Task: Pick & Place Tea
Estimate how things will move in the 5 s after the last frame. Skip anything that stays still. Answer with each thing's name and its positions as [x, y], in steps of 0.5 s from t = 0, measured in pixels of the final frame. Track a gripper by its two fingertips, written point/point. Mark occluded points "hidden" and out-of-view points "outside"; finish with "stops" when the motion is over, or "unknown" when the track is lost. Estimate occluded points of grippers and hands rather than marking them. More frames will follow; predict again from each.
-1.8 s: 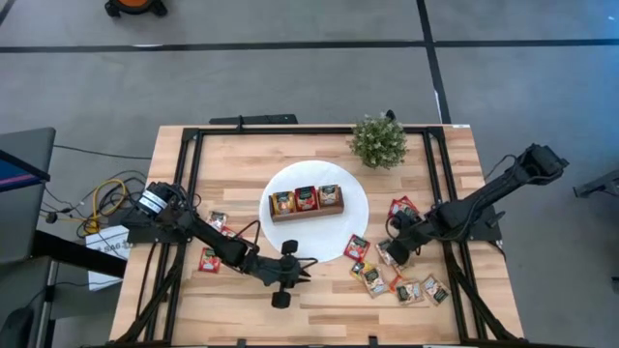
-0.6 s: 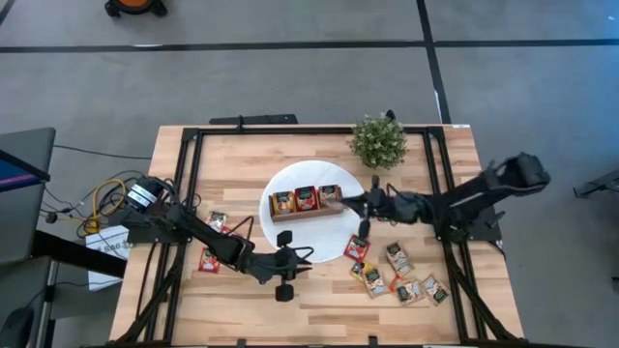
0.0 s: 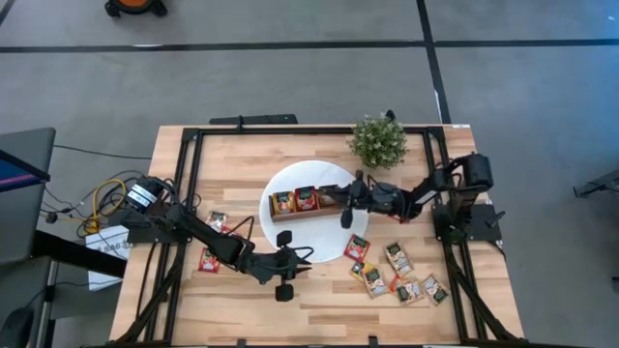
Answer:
robot's right gripper: [326, 193]/[326, 193] [329, 196]/[330, 191] [338, 200]/[341, 187] [384, 265]/[380, 254] [392, 261]/[391, 247] [392, 257]/[390, 244] [393, 254]/[392, 243] [393, 250]/[393, 247] [377, 261]/[377, 261] [382, 259]/[383, 249] [381, 284]/[379, 271]

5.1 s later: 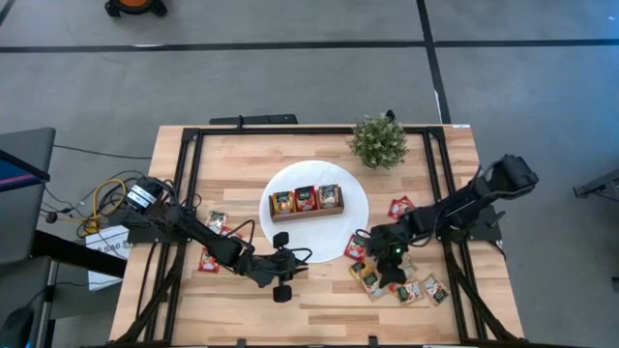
beige tea packet: [373, 283] [371, 291] [354, 276] [333, 215] [329, 200] stops
red tea packet: [229, 239] [229, 239] [229, 239] [229, 239] [229, 239] [229, 239] [229, 239] [229, 239] hidden hidden [285, 265]
robot's left gripper: [308, 266]/[308, 269] [308, 266]/[308, 268] [307, 265]/[307, 268] [307, 265]/[307, 268] [307, 265]/[307, 268] [307, 265]/[307, 268] [306, 259]/[307, 262] [262, 244]/[263, 249] [221, 231]/[221, 243] [246, 258]/[246, 258] [286, 257]/[286, 262]
robot's right gripper: [381, 288]/[378, 276] [373, 289]/[372, 282] [362, 280]/[362, 280] [333, 202]/[333, 202] [332, 199]/[332, 199] [338, 188]/[343, 179] [350, 242]/[351, 228] [344, 256]/[344, 246] stops

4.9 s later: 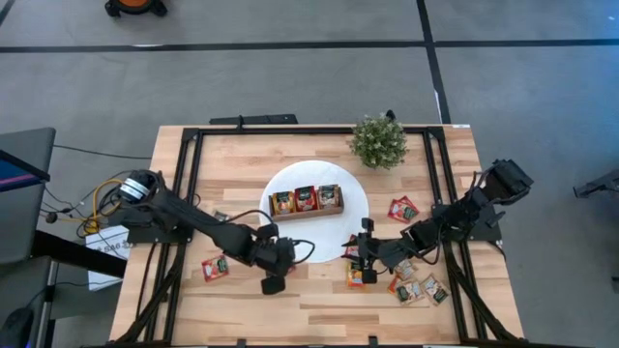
red tea packet: [285, 265] hidden hidden hidden [300, 276] [301, 275] [303, 272] [304, 268] stops
robot's left gripper: [285, 260]/[286, 263] [295, 255]/[292, 269] [310, 262]/[310, 270] [297, 266]/[297, 268] [292, 263]/[294, 275] [290, 268]/[291, 273] [297, 273]/[297, 273] [301, 271]/[301, 271] [302, 271]/[302, 271] [300, 285]/[300, 285] [303, 278]/[303, 278]
robot's right gripper: [342, 256]/[342, 247] [342, 256]/[342, 247] [342, 256]/[342, 247] [342, 256]/[342, 247] [342, 257]/[342, 249] [342, 257]/[342, 249] [342, 257]/[342, 249] [333, 269]/[332, 259] [312, 276]/[311, 264] [310, 261]/[312, 252] [312, 261]/[313, 255]

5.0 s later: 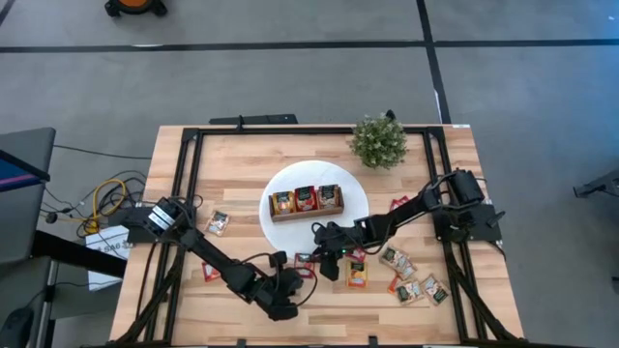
red tea packet: [304, 266] [306, 264] [306, 264] [307, 259] [308, 254] [308, 254] [307, 254] [306, 246] [307, 215] [307, 197] [306, 198]
robot's left gripper: [303, 278]/[303, 278] [305, 274]/[305, 274] [305, 275]/[305, 275] [306, 267]/[306, 267] [306, 267]/[306, 267] [306, 264]/[306, 264] [305, 264]/[305, 264] [306, 263]/[306, 263] [287, 260]/[289, 266] [280, 257]/[282, 260] [281, 257]/[282, 260]
robot's right gripper: [312, 261]/[313, 255] [313, 260]/[313, 258] [312, 260]/[313, 252] [313, 255]/[313, 255] [317, 241]/[318, 238] [319, 250]/[321, 239] [312, 251]/[313, 245] [310, 248]/[310, 248] [312, 204]/[312, 204] [310, 201]/[310, 201] [309, 200]/[309, 197]

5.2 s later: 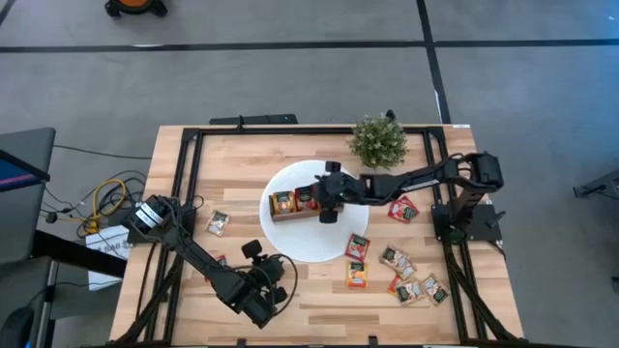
beige tea packet: [398, 262] [398, 262] [398, 262] [398, 262] [388, 258] [381, 254] [380, 254] [379, 255] [366, 253] [345, 249] [343, 246]
robot's left gripper: [281, 257]/[282, 260] [280, 259]/[282, 262] [283, 261]/[285, 264] [287, 263]/[288, 267] [288, 264]/[289, 268] [288, 264]/[289, 268] [288, 264]/[289, 268] [288, 263]/[290, 267] [299, 264]/[301, 268] [326, 241]/[330, 252] [336, 237]/[338, 246]
robot's right gripper: [310, 195]/[311, 187] [337, 225]/[336, 216] [384, 252]/[383, 244] [392, 261]/[394, 248] [382, 265]/[380, 252] [369, 258]/[370, 246] [383, 262]/[385, 244] [384, 260]/[384, 251] [369, 249]/[369, 247] [343, 250]/[343, 249] [344, 246]/[344, 245]

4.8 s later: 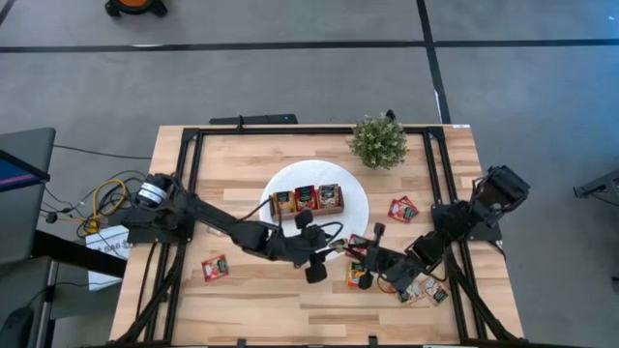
beige tea packet: [342, 246] [343, 246] hidden hidden hidden hidden [327, 194] stops
red tea packet: [215, 268] [215, 268] [215, 268] [215, 268] [215, 268] [215, 268] [215, 268] hidden [284, 282] [313, 288] [332, 292]
robot's left gripper: [334, 237]/[337, 247] [339, 241]/[339, 243] [335, 215]/[335, 215] [327, 198]/[327, 198] [327, 199]/[327, 199] [325, 182]/[326, 190] [279, 215]/[280, 222] [219, 252]/[222, 259] [224, 268]/[225, 268] [290, 277]/[290, 278] [312, 293]/[312, 294]
robot's right gripper: [344, 247]/[344, 245] [344, 246]/[344, 245] [358, 236]/[362, 224] [358, 236]/[364, 224] [358, 236]/[363, 225] [358, 236]/[363, 225] [359, 241]/[363, 230] [357, 242]/[361, 231] [356, 239]/[360, 229] [353, 245]/[357, 234] [347, 281]/[348, 271]

